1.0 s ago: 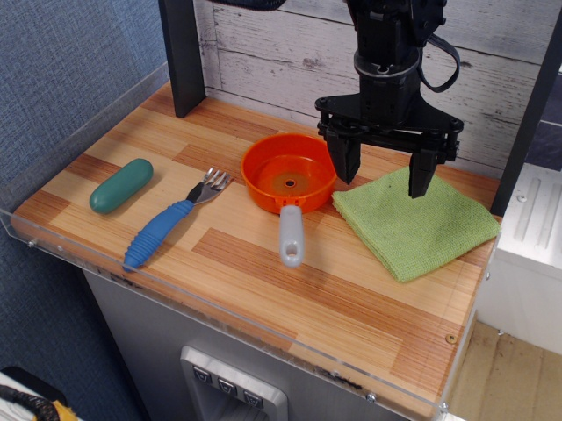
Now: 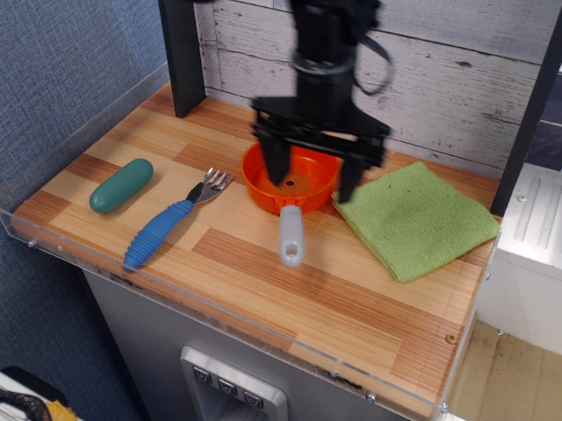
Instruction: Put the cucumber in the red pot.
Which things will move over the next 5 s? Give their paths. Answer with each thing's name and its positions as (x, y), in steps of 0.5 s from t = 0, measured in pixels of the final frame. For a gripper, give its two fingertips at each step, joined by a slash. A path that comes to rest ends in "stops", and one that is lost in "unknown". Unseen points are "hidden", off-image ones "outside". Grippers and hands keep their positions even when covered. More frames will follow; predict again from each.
green toy cucumber: (121, 186) (121, 186) (121, 186) (121, 186) (121, 186) (115, 183) (108, 182) (100, 169) (136, 156) (193, 156) (243, 155)
black robot gripper: (278, 184)/(344, 201) (190, 171)/(250, 187) (128, 166)/(183, 181) (103, 173)/(154, 187) (95, 183)/(143, 197) (95, 185)/(132, 198) (93, 187)/(122, 198) (84, 176)/(117, 186) (120, 164)/(155, 172) (177, 164)/(212, 171) (226, 166)/(262, 168)

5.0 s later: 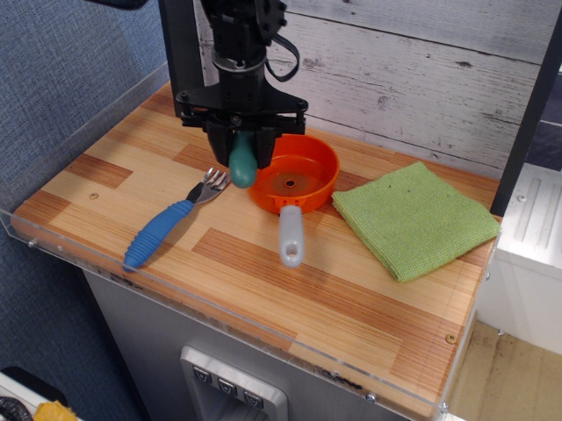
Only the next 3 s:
green toy cucumber: (243, 155) (264, 160) (279, 167) (281, 172) stops
black robot gripper: (226, 166)/(262, 168) (248, 169)/(283, 168) (263, 174)/(298, 172) (253, 173)/(307, 166) (237, 161)/(301, 154) (196, 174)/(270, 172) (126, 205)/(209, 211)

